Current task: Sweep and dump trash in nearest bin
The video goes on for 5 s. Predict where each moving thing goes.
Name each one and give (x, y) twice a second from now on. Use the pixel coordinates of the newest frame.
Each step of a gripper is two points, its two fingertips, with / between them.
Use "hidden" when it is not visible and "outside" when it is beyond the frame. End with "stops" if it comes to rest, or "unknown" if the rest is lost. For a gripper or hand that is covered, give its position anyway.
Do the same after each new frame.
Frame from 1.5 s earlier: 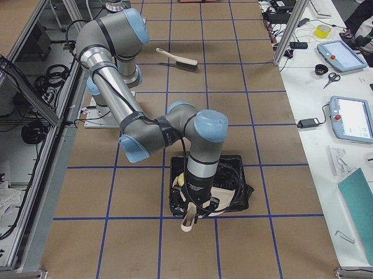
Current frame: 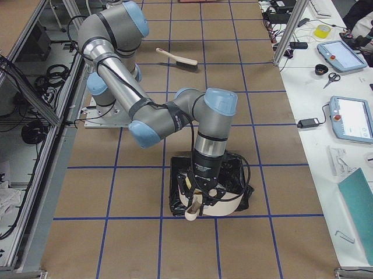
beige dustpan: (211, 202) (214, 199) (216, 195) (219, 191) (260, 141) (275, 93) (271, 63) (254, 58) (242, 58) (230, 58) (222, 58)
robot's right gripper: (190, 211)/(200, 216) (180, 203)/(190, 208) (177, 201)/(187, 206) (187, 197)/(197, 201) (232, 154)/(241, 156) (253, 95)/(259, 98) (245, 68)/(249, 71) (225, 52)/(226, 56) (212, 48)/(212, 52) (204, 46)/(205, 50) (203, 48)/(204, 52)

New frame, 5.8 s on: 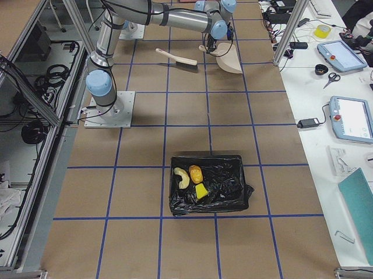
robot's right gripper: (207, 49)/(207, 53) (207, 50)/(208, 54) (207, 50)/(208, 54) (207, 50)/(207, 54) (207, 51)/(207, 56) (208, 41)/(209, 52) (212, 33)/(213, 44) (211, 35)/(212, 47) (202, 37)/(202, 49) (195, 42)/(194, 54) (195, 42)/(193, 53)

